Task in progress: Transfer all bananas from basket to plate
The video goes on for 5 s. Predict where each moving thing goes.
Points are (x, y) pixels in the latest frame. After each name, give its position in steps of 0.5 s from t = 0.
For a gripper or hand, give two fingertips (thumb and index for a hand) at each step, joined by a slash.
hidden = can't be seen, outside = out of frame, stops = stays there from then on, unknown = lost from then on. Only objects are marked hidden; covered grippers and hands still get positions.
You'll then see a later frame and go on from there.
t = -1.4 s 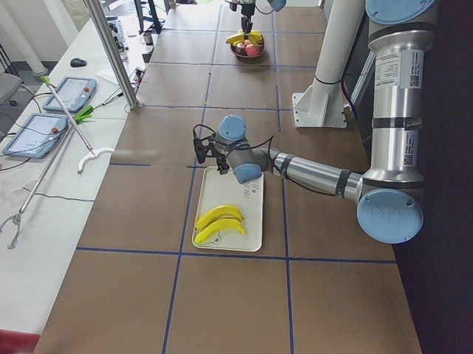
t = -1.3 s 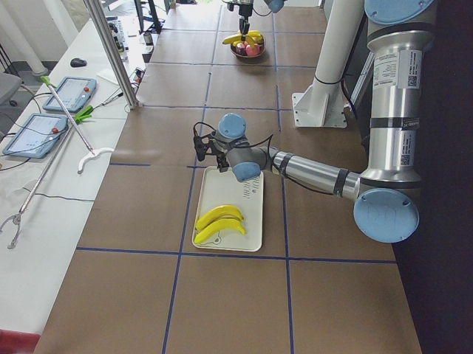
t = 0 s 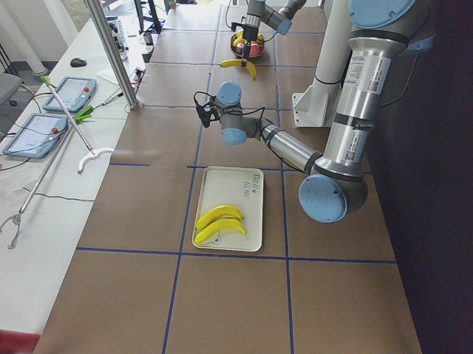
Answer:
yellow banana: (240, 66) (241, 75) (242, 83) (243, 88) (243, 89) (244, 89) (241, 97) (238, 105) (235, 113) (230, 145) (226, 169)
robot's left gripper: (223, 128)/(215, 110) (227, 112)/(218, 95) (234, 100)/(226, 82) (242, 99)/(235, 82) (244, 98)/(238, 82) (243, 98)/(237, 85) (241, 97)/(238, 91) (238, 99)/(235, 94) (228, 115)/(224, 110) (224, 151)/(219, 146) (218, 182)/(214, 177)
robot's right gripper: (243, 67)/(243, 67) (246, 80)/(245, 79) (247, 88)/(246, 87) (248, 91)/(247, 90) (250, 92)/(249, 91) (252, 92)/(251, 92) (253, 93)/(252, 92) (253, 86)/(251, 84) (244, 76)/(244, 71) (240, 67)/(238, 59) (242, 60)/(239, 52)

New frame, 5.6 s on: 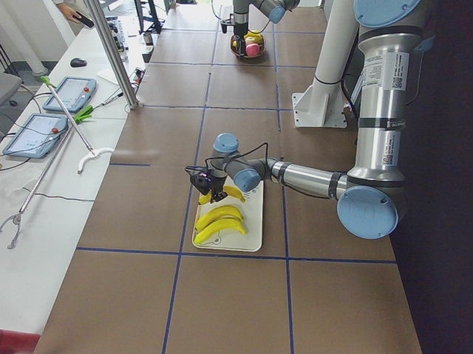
robot's left gripper: (212, 202)/(207, 197) (217, 205)/(206, 191) (219, 177)/(208, 159) (223, 155)/(213, 138) (225, 150)/(216, 133) stops
robot's right gripper: (242, 59)/(239, 52) (243, 59)/(240, 51) (246, 51)/(243, 43) (250, 36)/(246, 29) (254, 35)/(250, 28) (253, 37)/(249, 29) (252, 37)/(249, 29) (252, 37)/(250, 31) (252, 38)/(250, 33) stops

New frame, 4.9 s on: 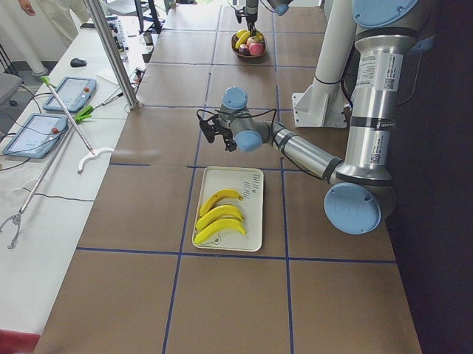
yellow banana: (245, 37) (242, 31) (239, 31) (232, 41) hidden hidden hidden (239, 86) stops
robot's left gripper: (227, 149)/(217, 132) (227, 149)/(218, 132) (228, 144)/(219, 127) (229, 132)/(220, 115) (233, 116)/(223, 100) (234, 106)/(223, 92) (235, 97)/(224, 84) (235, 90)/(223, 78) (236, 92)/(223, 81) (236, 95)/(224, 84) (235, 95)/(227, 88)
robot's right gripper: (253, 40)/(251, 36) (249, 34)/(247, 31) (243, 31)/(242, 28) (237, 45)/(236, 43) (238, 64)/(237, 62) (241, 75)/(239, 72) (244, 82)/(242, 79) (243, 88)/(241, 84) stops

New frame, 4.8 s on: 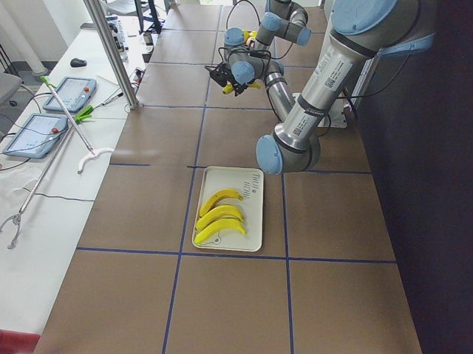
yellow banana: (240, 86) (241, 86) (241, 87) (241, 87) (239, 97) (237, 107) (235, 119) (231, 142) (226, 165) (223, 180) (224, 180)
robot's left gripper: (237, 95)/(225, 86) (233, 94)/(229, 90) (233, 94)/(229, 90) (233, 94)/(229, 90) (233, 99)/(228, 95) (231, 110)/(226, 106) (226, 128)/(221, 124) (222, 157)/(217, 152) (218, 178)/(212, 174) (216, 192)/(206, 182) (210, 192)/(196, 176)
robot's right gripper: (244, 89)/(242, 85) (244, 89)/(242, 85) (245, 89)/(243, 85) (248, 90)/(243, 81) (251, 84)/(246, 76) (251, 72)/(246, 66) (243, 60)/(239, 53) (240, 49)/(235, 42) stops

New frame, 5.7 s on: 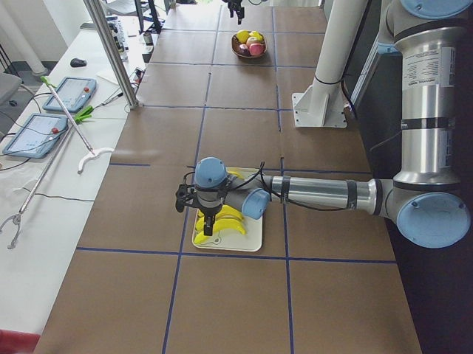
hand on the right: outside outside outside outside outside outside outside outside (120, 4)/(123, 7) (111, 6)/(114, 10) (83, 19)/(87, 23)
robot's left gripper: (210, 231)/(213, 208) (210, 255)/(218, 229) (213, 260)/(220, 234) (216, 261)/(222, 235) (227, 268)/(233, 241) stops
robot's right gripper: (240, 25)/(233, 19) (240, 15)/(233, 10) (245, 8)/(241, 2) (247, 4)/outside (246, 5)/outside (248, 6)/outside stops

